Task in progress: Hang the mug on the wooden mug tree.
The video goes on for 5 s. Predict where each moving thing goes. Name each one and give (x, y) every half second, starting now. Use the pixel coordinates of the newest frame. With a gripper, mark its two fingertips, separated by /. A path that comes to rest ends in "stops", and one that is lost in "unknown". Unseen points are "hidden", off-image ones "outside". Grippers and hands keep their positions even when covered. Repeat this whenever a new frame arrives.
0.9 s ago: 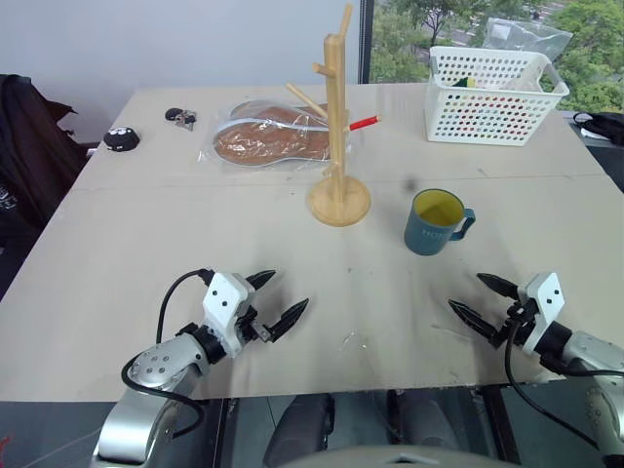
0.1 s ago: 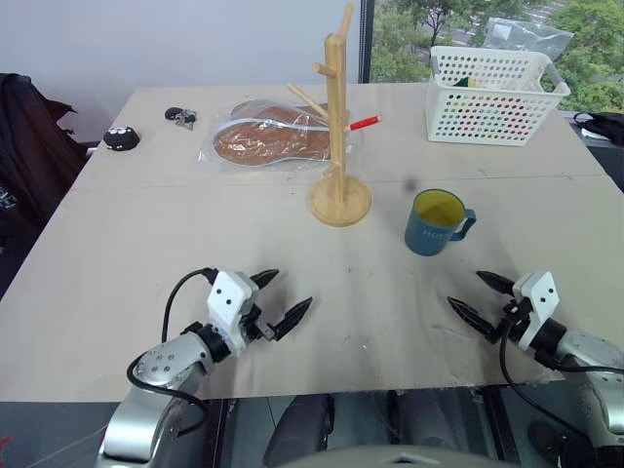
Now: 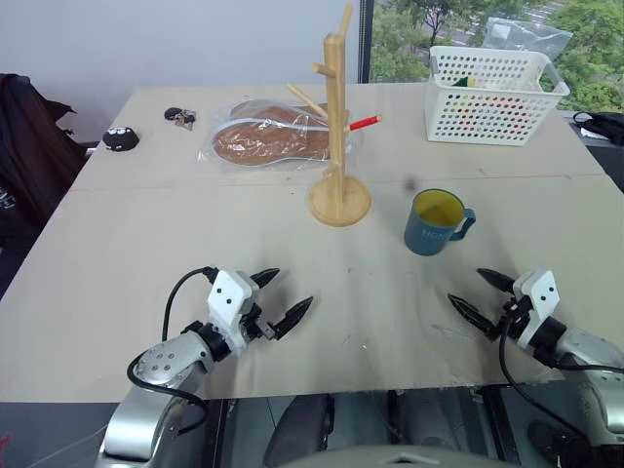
blue mug with yellow interior: (437, 222) (437, 222) (441, 224) (439, 226) (435, 161) (393, 147) (376, 146) (367, 148) (366, 155) (356, 163) (369, 162)
left gripper: (280, 269)/(314, 296) (322, 250)/(347, 292) (346, 262)/(368, 314) (340, 264)/(364, 313) (310, 210)/(350, 241) (280, 177)/(331, 202) (283, 177)/(335, 198) (285, 173)/(339, 192) (283, 169)/(338, 186) (282, 185)/(334, 203) (272, 253)/(313, 275)
right gripper: (477, 269)/(448, 294) (494, 224)/(454, 235) (467, 218)/(461, 223) (464, 216)/(458, 222) (461, 134)/(458, 144) (409, 109)/(409, 119) (384, 102)/(384, 113) (372, 97)/(373, 110) (378, 76)/(377, 110) (407, 73)/(394, 132) (451, 241)/(435, 274)

